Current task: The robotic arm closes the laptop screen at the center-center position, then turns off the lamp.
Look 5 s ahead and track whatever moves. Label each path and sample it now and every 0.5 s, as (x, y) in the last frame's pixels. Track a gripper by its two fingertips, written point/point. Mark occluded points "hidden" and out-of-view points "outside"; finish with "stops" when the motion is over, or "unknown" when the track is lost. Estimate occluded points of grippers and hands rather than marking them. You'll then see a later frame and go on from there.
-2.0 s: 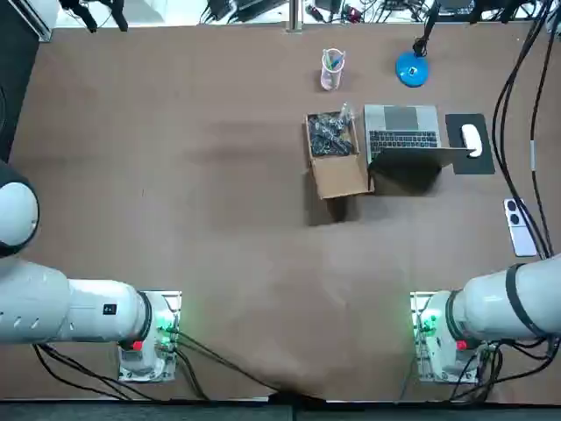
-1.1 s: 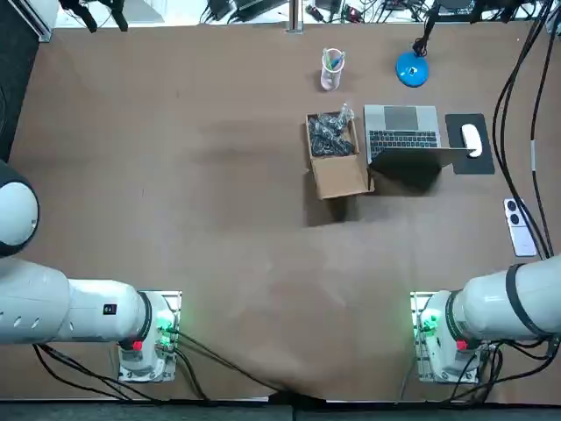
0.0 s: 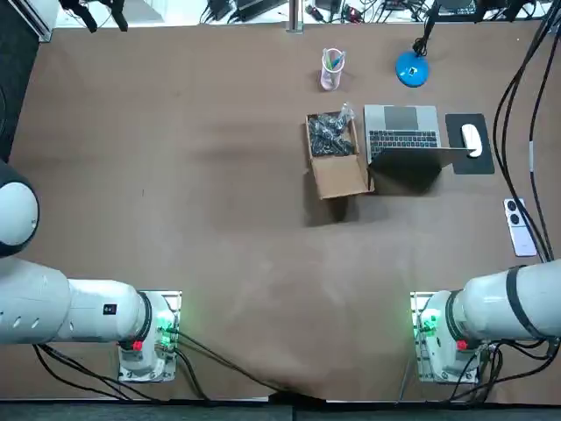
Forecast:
right gripper: (477, 23)/(510, 22) (481, 47)/(515, 46) (477, 94)/(511, 95) (467, 130)/(496, 131) (454, 147)/(472, 146) (444, 161)/(451, 161) (437, 164)/(442, 164) (430, 153)/(434, 153) (425, 134)/(430, 134) (417, 114)/(422, 114) (408, 111)/(413, 111)

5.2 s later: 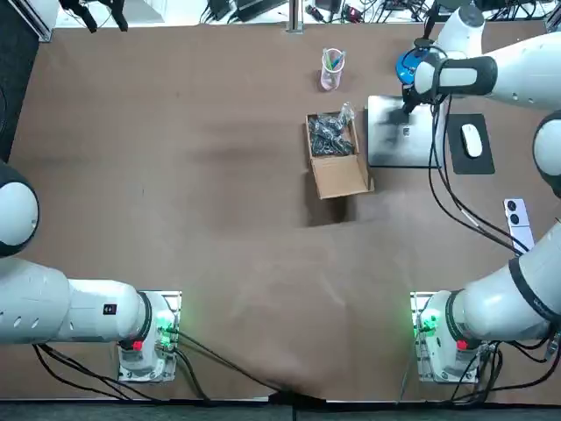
right gripper: (405, 112)/(409, 112) (404, 100)/(408, 101) (403, 88)/(407, 89) (401, 78)/(406, 79) (400, 69)/(404, 70) (400, 68)/(404, 69) (401, 71)/(405, 71) (403, 72)/(408, 73) (406, 73)/(410, 74) stops

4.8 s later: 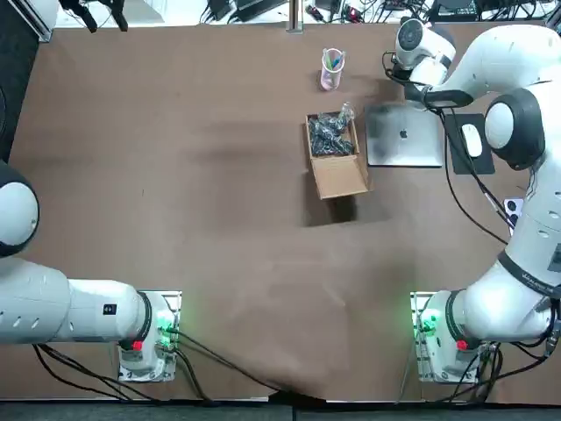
right gripper: (408, 74)/(413, 75) (409, 74)/(413, 75) (410, 74)/(414, 75) (410, 74)/(415, 75) (411, 73)/(415, 74) (411, 72)/(415, 73) (411, 70)/(415, 70) (408, 66)/(413, 67) (406, 66)/(410, 67) (402, 65)/(411, 66) (398, 63)/(411, 65)

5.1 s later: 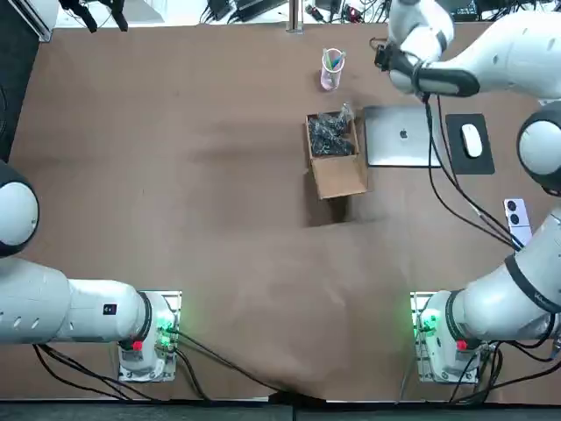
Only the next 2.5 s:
right gripper: (397, 63)/(411, 65) (409, 56)/(433, 56) (426, 49)/(458, 47) (465, 39)/(497, 38) (483, 36)/(516, 38) (481, 36)/(514, 38)

